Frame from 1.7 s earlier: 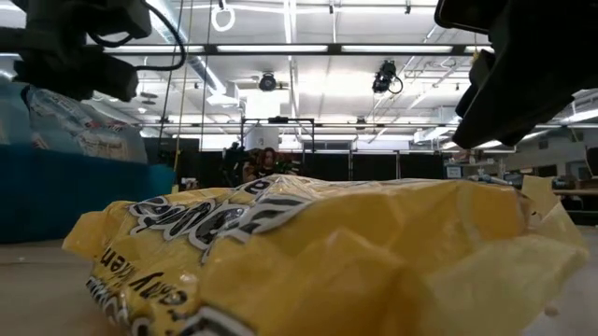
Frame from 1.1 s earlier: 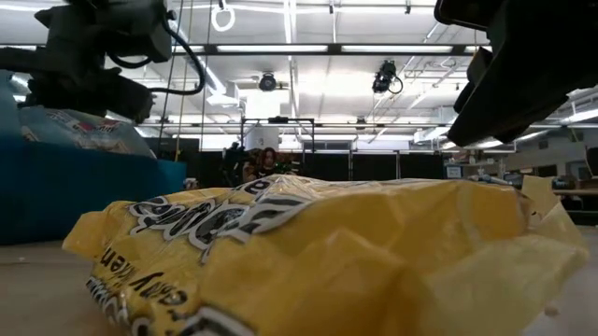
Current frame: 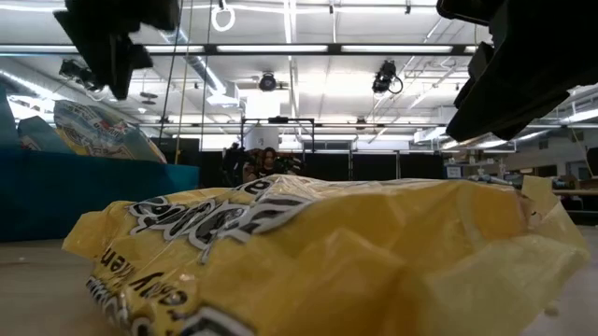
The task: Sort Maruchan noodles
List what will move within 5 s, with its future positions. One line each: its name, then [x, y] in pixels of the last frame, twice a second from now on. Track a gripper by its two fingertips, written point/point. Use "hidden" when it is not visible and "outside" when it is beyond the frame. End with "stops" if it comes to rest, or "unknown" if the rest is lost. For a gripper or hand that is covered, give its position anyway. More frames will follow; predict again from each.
teal plastic bin: [92, 196] [92, 196] [92, 196] [92, 196] [79, 195] [68, 194] [60, 194] stops
light blue noodle packet: [105, 144] [106, 144] [106, 145] [112, 153] [105, 145] [76, 139] [72, 146] [83, 154] [75, 155] [65, 155] [65, 155]
light blue noodle packet: [49, 149] [49, 149] [49, 149] [51, 149] [23, 148] [5, 149] [15, 151] [33, 151] [40, 151] stops
robot's left gripper: [120, 100]/[107, 88] [134, 74]/[104, 75] [127, 122]/[80, 133] [131, 156]/[106, 162] [96, 163]/[93, 162] [52, 157]/[50, 155] [52, 168]/[49, 166] [73, 175]/[71, 175] [68, 171]/[61, 169] [37, 152]/[26, 144] [110, 151]/[107, 146]
robot's right gripper: [456, 134]/[455, 135] [447, 132]/[446, 133] [448, 132]/[447, 133] [453, 131]/[452, 133] [464, 129]/[463, 131] [456, 139]/[454, 140] [438, 148]/[436, 150] [449, 145]/[446, 148] [481, 156]/[478, 158] [504, 165]/[500, 167] [491, 164]/[488, 166]

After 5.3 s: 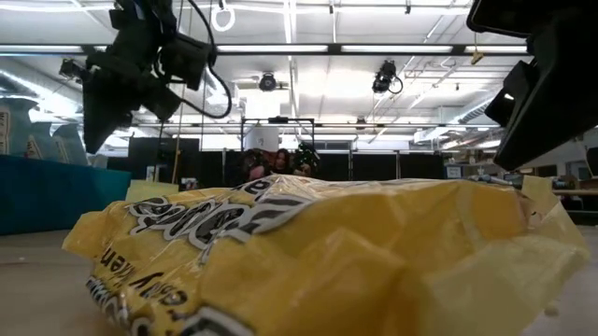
light blue noodle packet: [65, 155] [51, 158] stops
light blue noodle packet: hidden hidden hidden hidden hidden hidden hidden hidden hidden [420, 127] [394, 129]
robot's left gripper: [91, 152]/[90, 147] [21, 177]/[24, 174] [49, 173]/[50, 171] [202, 115]/[204, 106] [263, 70]/[263, 58] [264, 103]/[268, 94] [264, 101]/[267, 93] [264, 101]/[267, 93] [267, 106]/[269, 101] [294, 81]/[293, 76] [340, 41]/[335, 42]
robot's right gripper: [505, 165]/[501, 167] [508, 167]/[505, 169] [507, 169]/[503, 171] [486, 135]/[484, 137] [478, 133]/[478, 132] [494, 175]/[494, 167] [513, 204]/[518, 191] [509, 217]/[517, 207] [500, 192]/[500, 191] [445, 115]/[445, 115] [417, 108]/[417, 109]

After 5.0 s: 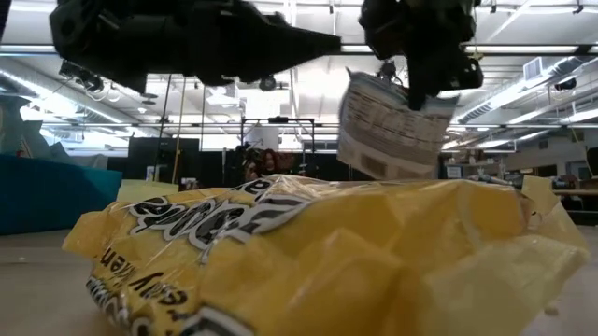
light blue noodle packet: [52, 162] [52, 162] [52, 162] [52, 162] [52, 162] [52, 162] [52, 162] [52, 162] [52, 162] [47, 162] [40, 162]
light blue noodle packet: [394, 129] [404, 127] [412, 128] [405, 134] [390, 140] [306, 131] [120, 86] [67, 112] [73, 115] [68, 119] [59, 126]
robot's left gripper: [340, 41]/[335, 42] [387, 58]/[389, 66] [400, 63]/[409, 75] [418, 95]/[424, 110] [406, 128]/[408, 134] [334, 96]/[333, 97] [124, 68]/[121, 66] [86, 94]/[83, 92] [86, 103]/[83, 99] [90, 122]/[88, 119] [66, 137]/[65, 135]
robot's right gripper: [417, 108]/[417, 109] [426, 92]/[427, 93] [434, 90]/[434, 91] [426, 97]/[427, 98] [404, 41]/[407, 51] outside [462, 57]/[460, 62] [473, 57]/[469, 62] [468, 56]/[465, 62] stops

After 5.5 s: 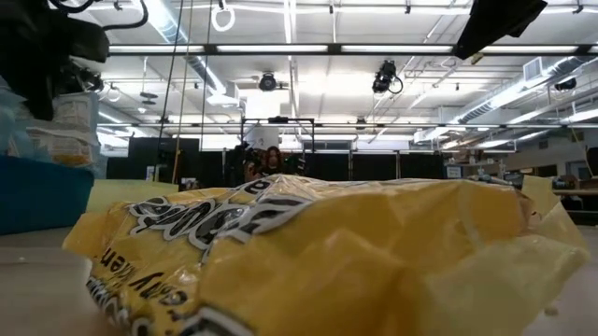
light blue noodle packet: [19, 149] [15, 152] [11, 154] [7, 157] [7, 161] [11, 155] [14, 150] [15, 149] [15, 149] [7, 158] [10, 158]
light blue noodle packet: [50, 133] [45, 133] [39, 133] [34, 133] [41, 138] [44, 137] [46, 136] [48, 136] [55, 136] [41, 136] [34, 133]
robot's left gripper: [49, 127]/[48, 126] [39, 132]/[38, 131] [32, 125]/[32, 125] [28, 125]/[27, 125] [41, 137]/[40, 137] [52, 142]/[51, 142] [36, 112]/[19, 108] [13, 104]/outside [14, 150]/outside outside outside
robot's right gripper: [464, 52]/[461, 58] [459, 56]/[457, 62] [432, 81]/[433, 86] [412, 80]/[414, 84] [426, 58]/[426, 65] [453, 37]/[452, 45] [457, 40]/[456, 48] [513, 7]/[506, 18] outside/[521, 10] [522, 17]/[516, 26] [511, 18]/[506, 26]

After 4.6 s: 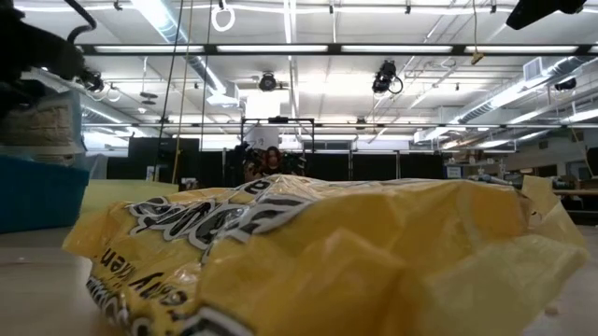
light blue noodle packet: [6, 161] [11, 157] [34, 157] [29, 161] [24, 164] [23, 166] [19, 165] [12, 162] [9, 159] [14, 153] [18, 154]
light blue noodle packet: hidden hidden [9, 129] [6, 138] [2, 147] hidden hidden hidden hidden [2, 142] [3, 140]
light blue noodle packet: [37, 135] [34, 133] [56, 134] [57, 134] [58, 134] [58, 134] [54, 135] [48, 135] [46, 138] [64, 151] [67, 154]
robot's left gripper: outside outside [15, 124]/[12, 123] [51, 139]/[41, 135] [33, 167]/[17, 167] [31, 149]/outside [30, 170]/outside outside outside outside outside
robot's right gripper: [523, 21]/[517, 29] [509, 18]/[504, 26] [509, 18]/[504, 26] [511, 17]/[506, 25] [532, 93]/[528, 98] [515, 94]/[512, 98] [440, 56]/[439, 62] [396, 18]/[392, 29] [395, 19]/[391, 30] [391, 25]/[387, 35] [393, 26]/[389, 37]

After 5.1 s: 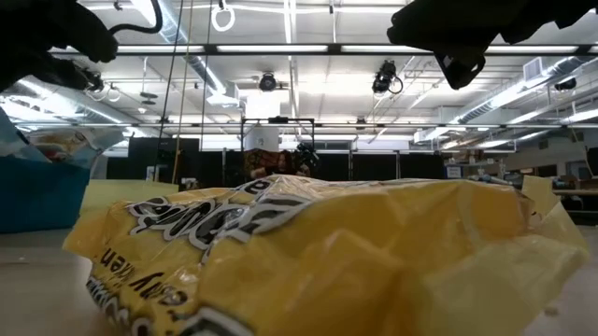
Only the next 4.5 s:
light blue noodle packet: [19, 155] [39, 149] [53, 153] [50, 154] [50, 154] [46, 154] [37, 154] [29, 153] [24, 155] [25, 157]
light blue noodle packet: [67, 154] [73, 154] [85, 153] [80, 153] [80, 153] [73, 150] [61, 144] [50, 139] [44, 137] [49, 143]
robot's left gripper: outside [64, 131]/[64, 131] [77, 146]/[77, 146] [81, 106]/[72, 107] [79, 104]/[75, 96] [66, 140]/[57, 125] [44, 121]/[43, 120] [2, 119]/[2, 119] [14, 151]/[13, 151] outside
robot's right gripper: [393, 26]/[389, 38] [393, 28]/[389, 39] [398, 34]/[394, 45] [400, 40]/[396, 50] [406, 41]/[401, 53] [434, 36]/[427, 51] [428, 41]/[421, 54] [416, 52]/[411, 64] [418, 51]/[412, 64] [411, 58]/[406, 71]

